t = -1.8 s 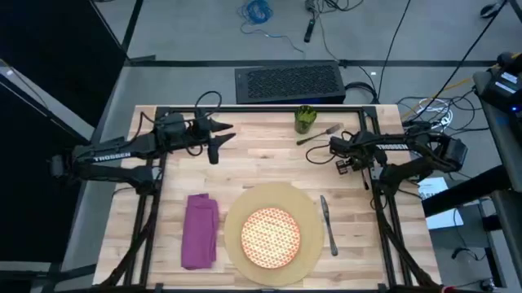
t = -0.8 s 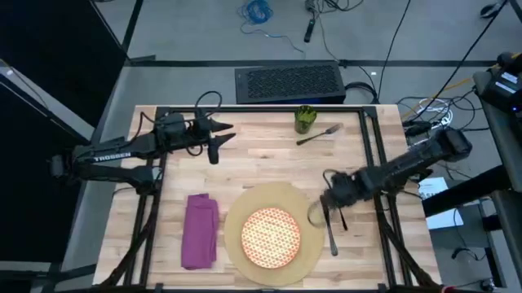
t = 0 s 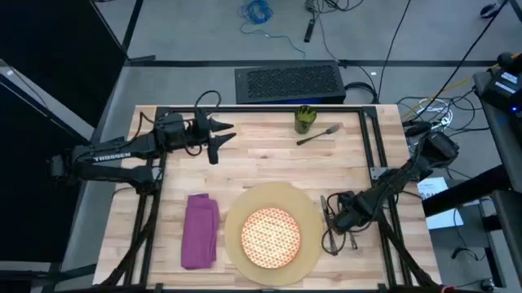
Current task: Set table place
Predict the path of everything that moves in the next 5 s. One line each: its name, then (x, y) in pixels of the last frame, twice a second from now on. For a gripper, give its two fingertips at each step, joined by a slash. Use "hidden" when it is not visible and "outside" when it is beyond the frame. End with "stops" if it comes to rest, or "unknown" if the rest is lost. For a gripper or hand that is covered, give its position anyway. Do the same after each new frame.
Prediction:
metal fork: (319, 135) (319, 135) (319, 135) (319, 135) (319, 135) (319, 135) (319, 135) (319, 135) (322, 151) (325, 166) (325, 166)
left gripper: (237, 134)/(234, 126) (236, 131)/(233, 124) (235, 128)/(231, 121) (234, 125)/(230, 119) (233, 125)/(230, 118) (233, 125)/(230, 118) (233, 125)/(230, 118) (233, 125)/(230, 118) (235, 129)/(232, 121) (237, 132)/(234, 125) (274, 149)/(271, 141)
right gripper: (350, 221)/(345, 222) (345, 207)/(338, 209) (340, 192)/(331, 196) (320, 148)/(313, 154) (321, 129)/(322, 138) (322, 128)/(325, 136) (323, 129)/(325, 135) (323, 130)/(325, 134) (324, 131)/(323, 137) (325, 133)/(321, 139) (338, 131)/(341, 140)

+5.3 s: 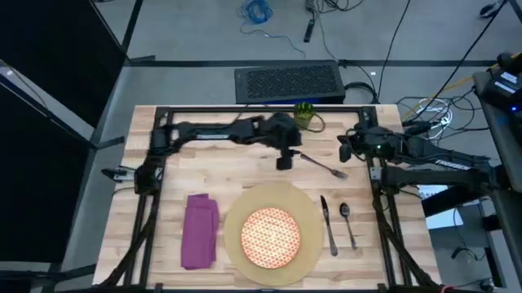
metal fork: (325, 166) (325, 166) (325, 166) (322, 166) (311, 166) (312, 175) (312, 175) (312, 175) (296, 168) (276, 160) (256, 151)
left gripper: (301, 153)/(299, 144) (310, 165)/(312, 155) (308, 165)/(310, 156) (305, 160)/(307, 156) (296, 162)/(297, 157) (298, 177)/(300, 171) (306, 179)/(308, 169) (304, 178)/(306, 172) (288, 171)/(288, 167) (268, 164)/(267, 159) (248, 156)/(246, 152)

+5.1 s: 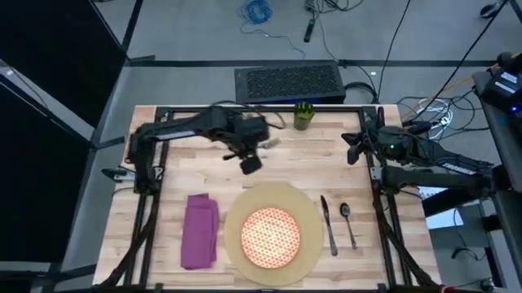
metal fork: (252, 150) (222, 188) (203, 220) (200, 233) stops
left gripper: (244, 155)/(242, 151) (220, 195)/(217, 193) (205, 228)/(200, 227) (203, 240)/(196, 239) (205, 236)/(196, 234) (210, 222)/(200, 219) (214, 208)/(203, 204) (230, 154)/(223, 148) (232, 126)/(228, 120) (228, 123)/(225, 116) (228, 123)/(225, 117)
right gripper: (341, 134)/(346, 142) (338, 142)/(342, 148) (337, 148)/(339, 152) (336, 149)/(338, 153) (332, 146)/(334, 150) (322, 138)/(321, 144) (312, 129)/(309, 137) (309, 111)/(311, 120) (305, 105)/(311, 112) stops

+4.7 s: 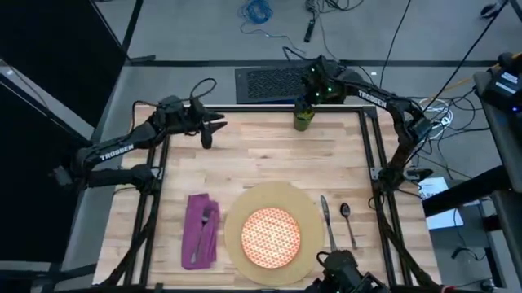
green drinking glass: (303, 116) (303, 116) (307, 124) (313, 137) (320, 167) (320, 173) (319, 174) (320, 177) stops
left gripper: (228, 123)/(224, 116) (228, 124)/(225, 117) (228, 125)/(225, 118) (227, 126)/(225, 119) (227, 129)/(224, 122) (227, 130)/(225, 123) (227, 130)/(225, 123) (228, 131)/(226, 125) (228, 133)/(226, 127) (218, 143)/(218, 136) (205, 154)/(205, 147)
right gripper: (303, 107)/(310, 112) (304, 107)/(309, 112) (308, 115)/(313, 119) (314, 128)/(319, 131) (322, 157)/(327, 160) (321, 163)/(326, 166) (321, 165)/(326, 168) (321, 166)/(327, 170) (320, 163)/(328, 168) (329, 168)/(336, 175) (325, 187)/(327, 197)

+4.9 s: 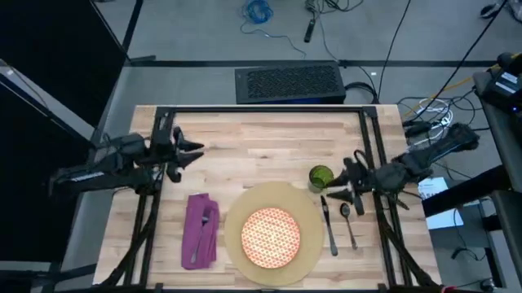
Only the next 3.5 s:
left gripper: (204, 153)/(205, 146) (208, 159)/(208, 152) (210, 166)/(211, 159) (208, 159)/(208, 151) (206, 149)/(205, 142) stops
right gripper: (325, 186)/(326, 195) (326, 191)/(329, 201) (327, 206)/(330, 213) (333, 218)/(337, 222) (337, 222)/(341, 226) stops

